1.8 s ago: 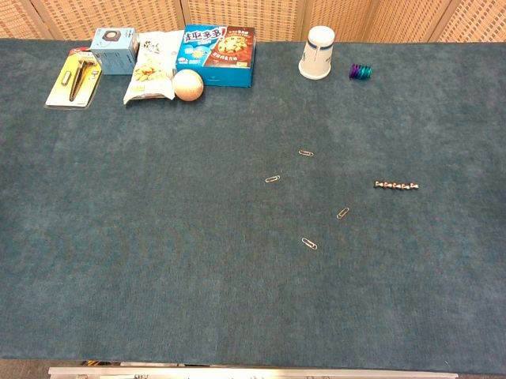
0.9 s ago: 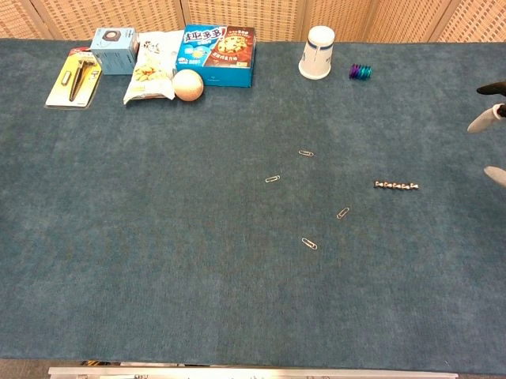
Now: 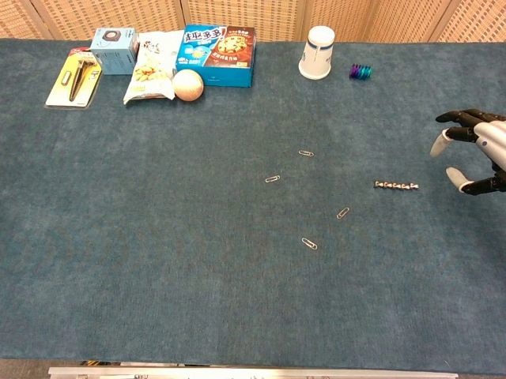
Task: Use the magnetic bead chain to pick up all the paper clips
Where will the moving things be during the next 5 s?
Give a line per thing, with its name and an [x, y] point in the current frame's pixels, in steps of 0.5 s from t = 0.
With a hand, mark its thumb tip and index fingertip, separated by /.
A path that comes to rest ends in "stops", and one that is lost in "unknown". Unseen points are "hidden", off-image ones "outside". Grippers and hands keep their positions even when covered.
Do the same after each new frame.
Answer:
robot hand: [448, 169]/[432, 155] [442, 175]/[429, 161] [435, 183]/[428, 166] [429, 188]/[423, 169] [421, 189]/[416, 173] [415, 189]/[410, 175] [411, 190]/[406, 178] [410, 191]/[406, 181] [409, 190]/[406, 182] [409, 188]/[407, 182] [412, 182]/[410, 176]

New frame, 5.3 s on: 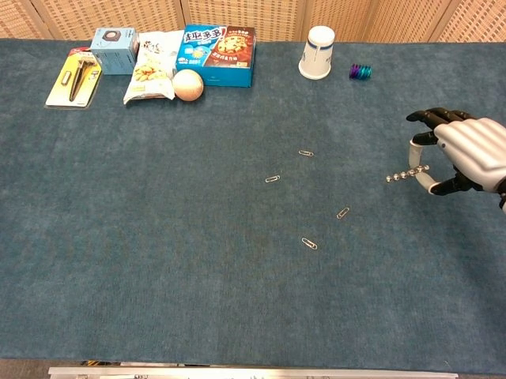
magnetic bead chain: [407, 174] [394, 181] [369, 195] [358, 203] [353, 207] [338, 217] [326, 230] [321, 231] [321, 214] [326, 175] [321, 156]
metal paper clip: [342, 213] [342, 213] [342, 213] [342, 214] [338, 217] [323, 227] [312, 239] [308, 239] [308, 222] [311, 184] [308, 165]
metal paper clip: [309, 243] [309, 243] [309, 243] [309, 243] [309, 243] [309, 243] [309, 243] [311, 242] [308, 226] [311, 188] [308, 169]
robot hand: [417, 174]/[414, 167] [406, 182]/[401, 175] [380, 196]/[374, 188] [367, 203]/[361, 197] [362, 208]/[356, 202] [348, 218]/[342, 212] [334, 230]/[328, 225] [329, 231]/[323, 226] [329, 216]/[323, 209] [334, 175]/[328, 169] [327, 155]/[323, 148]

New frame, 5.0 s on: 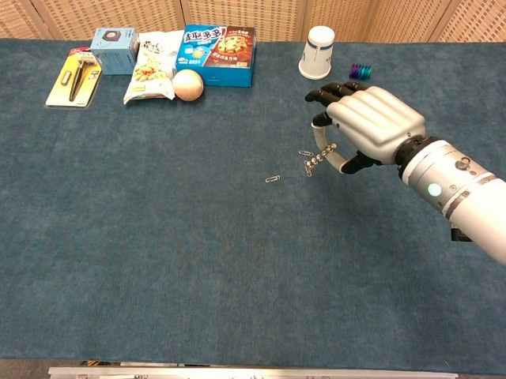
magnetic bead chain: [321, 156] [318, 147] [320, 140] [311, 140] [311, 141] [302, 146] [292, 157] [285, 163] [285, 163] [291, 156] [315, 151]
metal paper clip: [308, 165] [305, 157] [309, 150] [301, 150] [301, 151] [291, 156] [282, 167] [276, 173] [277, 173] [282, 166] [304, 162]
metal paper clip: [308, 169] [306, 161] [310, 153] [302, 153] [302, 155] [292, 160] [283, 171] [277, 176] [277, 175] [281, 168] [303, 164]
metal paper clip: [306, 153] [306, 153] [306, 153] [306, 153] [307, 153] [297, 158] [288, 168] [281, 174] [282, 172] [288, 166] [310, 162]
metal paper clip: [273, 179] [273, 179] [273, 179] [273, 179] [273, 179] [273, 179] [273, 179] [273, 179] [274, 177] [282, 170] [304, 166]
robot hand: [327, 155]/[323, 148] [324, 146]/[319, 140] [325, 139]/[321, 133] [316, 139]/[312, 133] [315, 140]/[311, 134] [307, 145]/[302, 139] [297, 156]/[292, 151] [289, 162]/[284, 157] [288, 162]/[283, 157] [296, 155]/[291, 149] [321, 151]/[316, 145]

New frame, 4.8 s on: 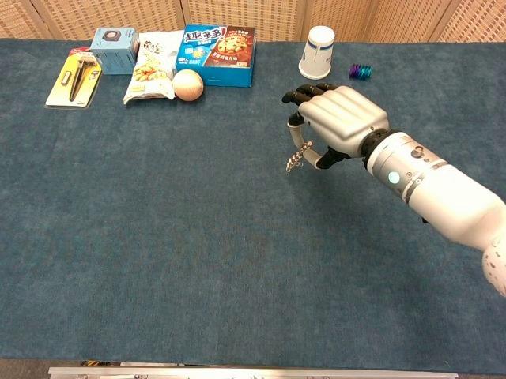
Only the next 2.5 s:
magnetic bead chain: [300, 153] [338, 148] [363, 158] [345, 168] stops
metal paper clip: [289, 163] [325, 159] [349, 166] [327, 159] stops
metal paper clip: [289, 166] [324, 162] [349, 168] [327, 159] stops
metal paper clip: [296, 163] [332, 159] [356, 166] [330, 161] stops
metal paper clip: [289, 167] [325, 163] [349, 170] [327, 161] stops
robot hand: [305, 152]/[300, 147] [344, 148]/[339, 142] [370, 159]/[364, 154] [381, 159]/[362, 125] [455, 131]/[440, 84] outside

